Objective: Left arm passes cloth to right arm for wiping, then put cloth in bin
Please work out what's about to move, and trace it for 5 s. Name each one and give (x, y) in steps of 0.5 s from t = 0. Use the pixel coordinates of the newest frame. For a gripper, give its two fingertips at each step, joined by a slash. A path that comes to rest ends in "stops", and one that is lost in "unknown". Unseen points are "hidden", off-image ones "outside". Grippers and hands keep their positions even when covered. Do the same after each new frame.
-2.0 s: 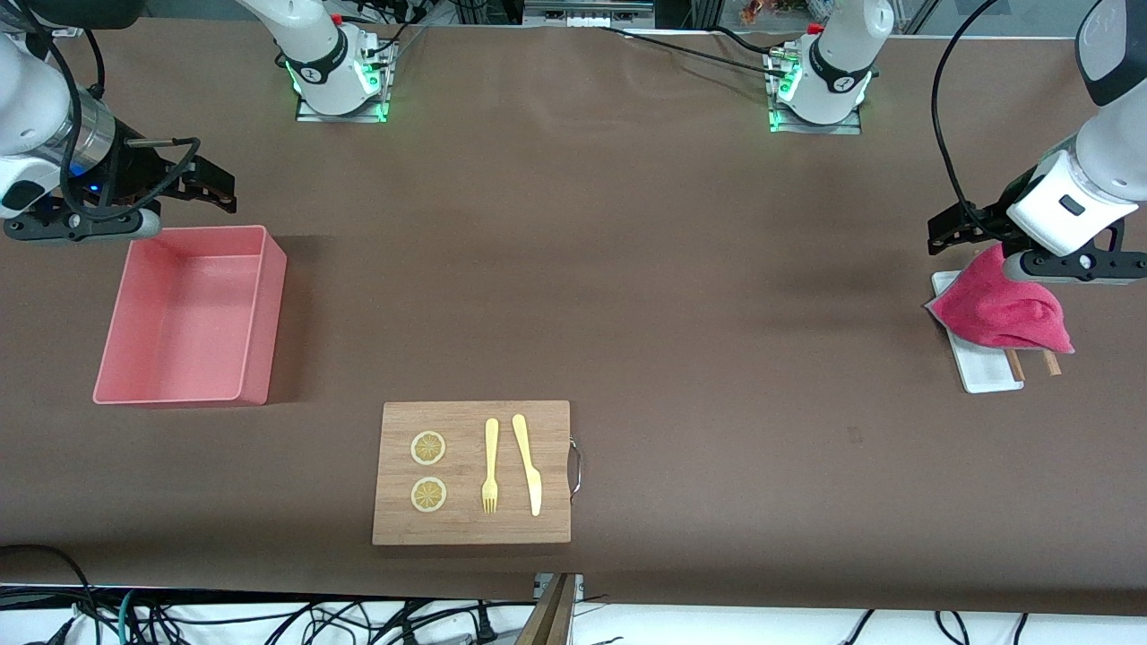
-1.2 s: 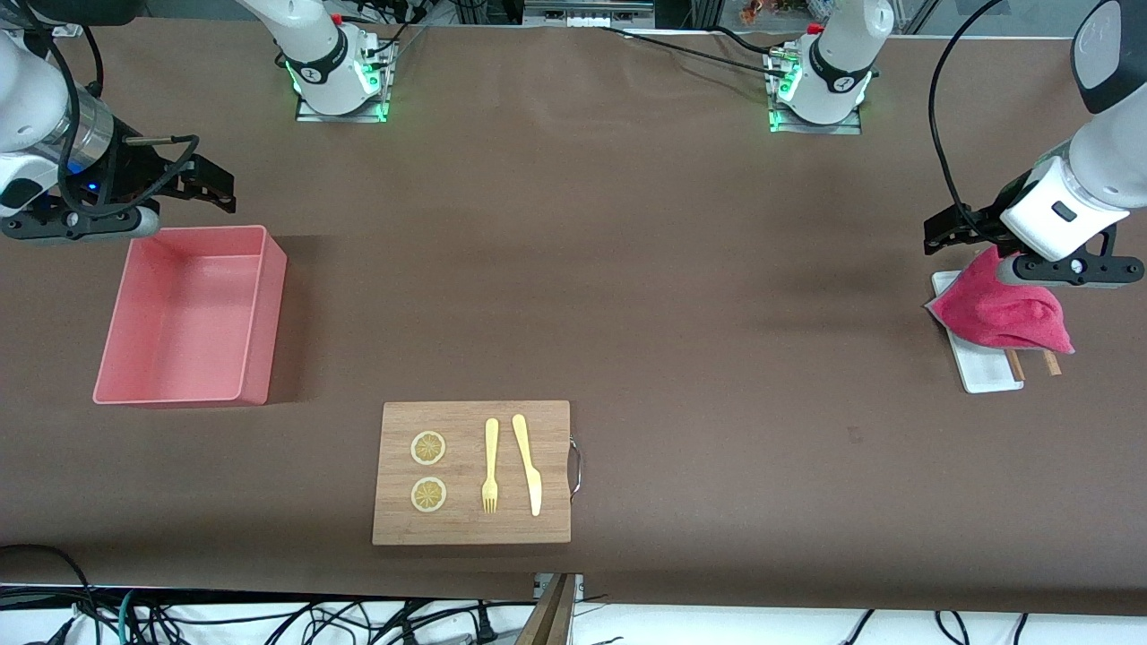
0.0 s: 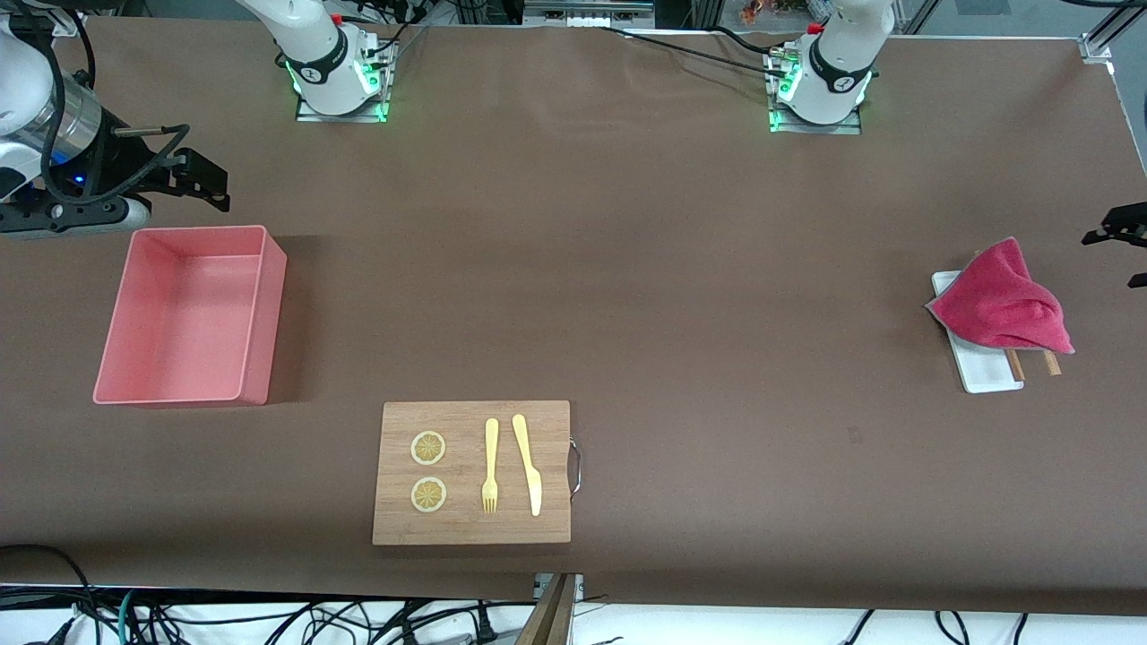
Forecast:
pink cloth: (1002, 305) (1002, 305) (1002, 305) (1021, 304) (1041, 303) (967, 314) (787, 310) (645, 268) (586, 256) stops
robot's left gripper: (1086, 241)/(1130, 280) (1082, 277)/(1105, 322) (1045, 304)/(1063, 343) (1048, 320)/(1051, 326) (1102, 299)/(1103, 301) (1021, 286)/(1022, 288) (815, 260)/(815, 262) (661, 218)/(663, 219) (586, 204)/(587, 205) (576, 202)/(578, 203) (576, 201)/(577, 202)
robot's right gripper: (153, 212)/(224, 206) (154, 211)/(226, 205) (158, 207)/(228, 200) (148, 184)/(220, 178) (145, 174)/(218, 166) (186, 205)/(250, 183) (263, 257)/(305, 213) (326, 293)/(339, 241) (426, 307)/(428, 251) (502, 303)/(505, 247) (547, 290)/(552, 233)

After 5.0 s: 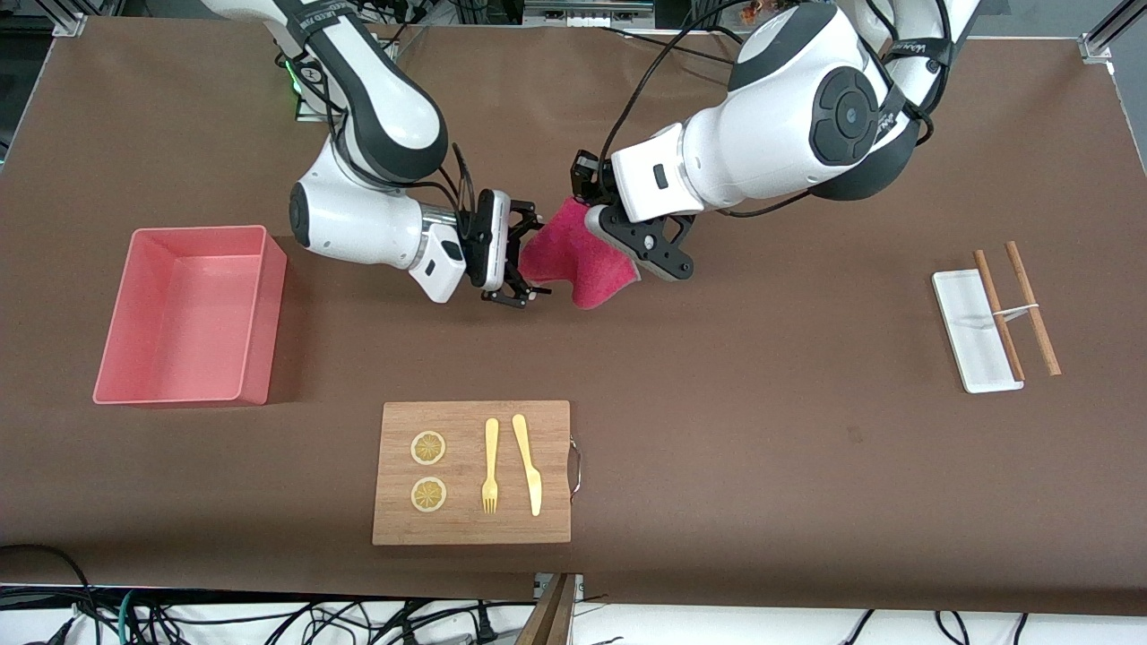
pink cloth: (581, 254) (581, 254) (581, 254) (543, 268) (465, 294) (397, 301) (346, 289) (344, 297) (344, 308) (336, 341) (360, 338)
robot's left gripper: (576, 201)/(577, 202) (576, 201)/(577, 202) (576, 201)/(577, 202) (567, 196)/(595, 215) (662, 223)/(722, 250) (837, 285)/(907, 290) (942, 243)/(1010, 246) (925, 246)/(994, 252) (914, 244)/(984, 252) stops
robot's right gripper: (548, 289)/(553, 233) (555, 281)/(559, 246) (557, 266)/(558, 264) (548, 269)/(548, 268) (467, 272)/(468, 270) (368, 279)/(368, 278) (316, 257)/(317, 257) (319, 254)/(321, 254) (326, 280)/(327, 280) (339, 315)/(341, 315) (365, 317)/(366, 317)

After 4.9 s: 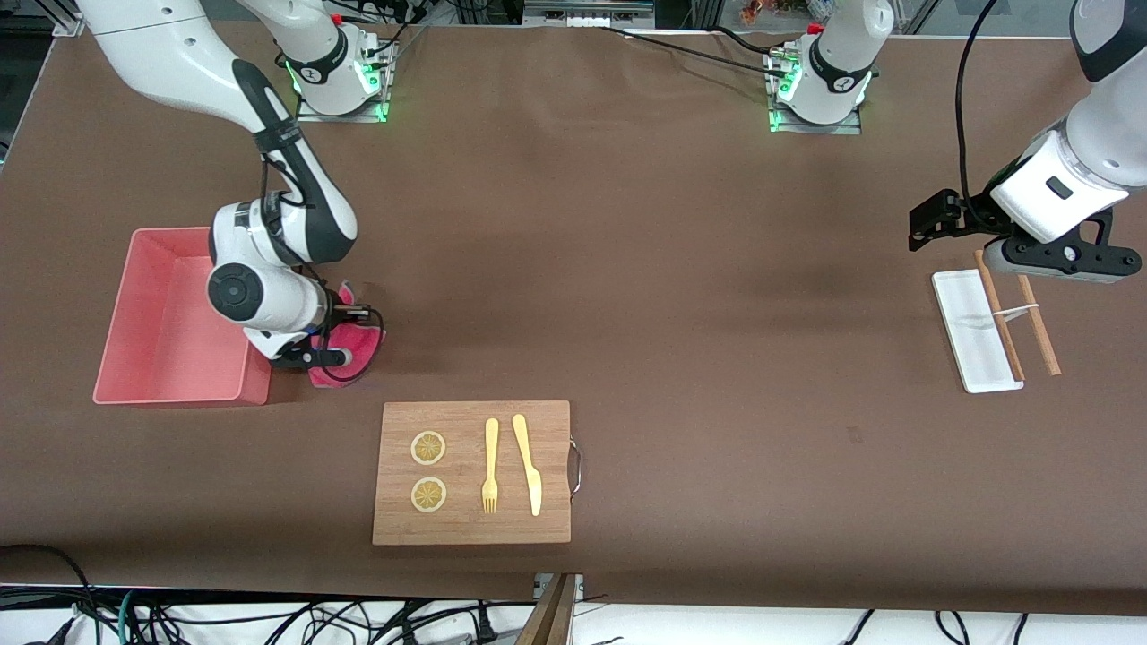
pink cloth: (342, 342) (406, 327) (470, 312) (511, 303) (480, 312) (414, 316) (338, 320) (279, 302) (217, 288) (170, 285) (180, 296)
robot's right gripper: (351, 317)/(352, 317) (422, 306)/(423, 307) (489, 284)/(490, 285) (539, 267)/(540, 267) (470, 286)/(471, 287) (387, 292)/(388, 292) (312, 299)/(313, 299) (268, 276)/(269, 276) (192, 251)/(194, 251) (142, 242)/(145, 241) (152, 263)/(157, 263)

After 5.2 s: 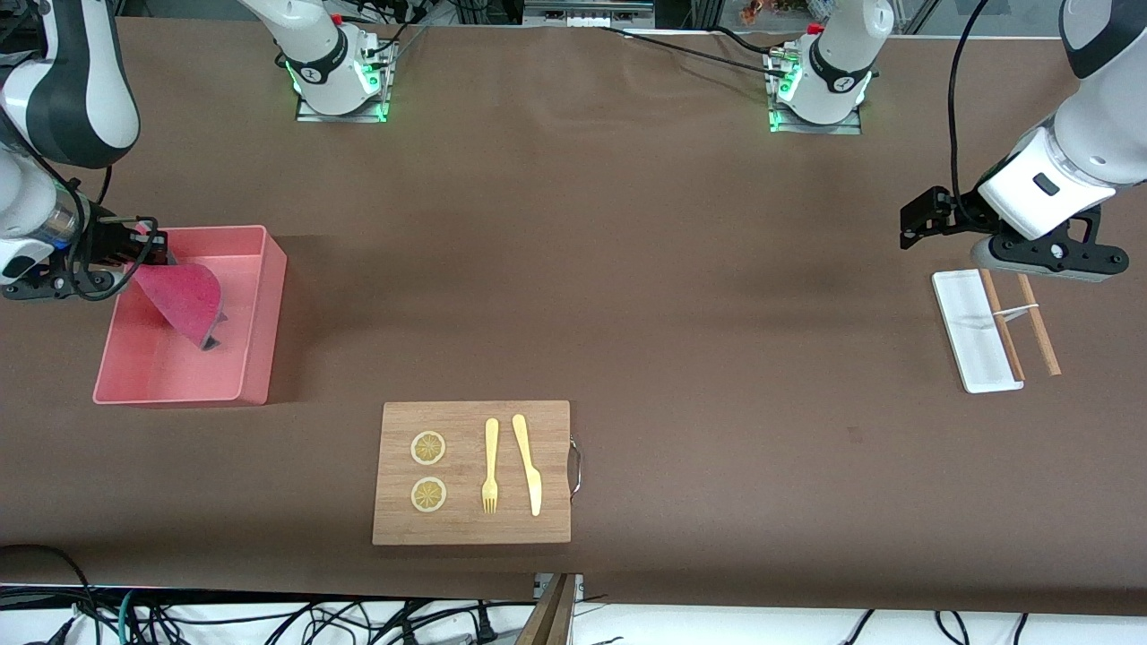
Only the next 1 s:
pink cloth: (183, 299) (232, 315) (233, 315)
robot's right gripper: (158, 266)/(163, 265) (130, 265)/(177, 261) (149, 261)/(210, 256)

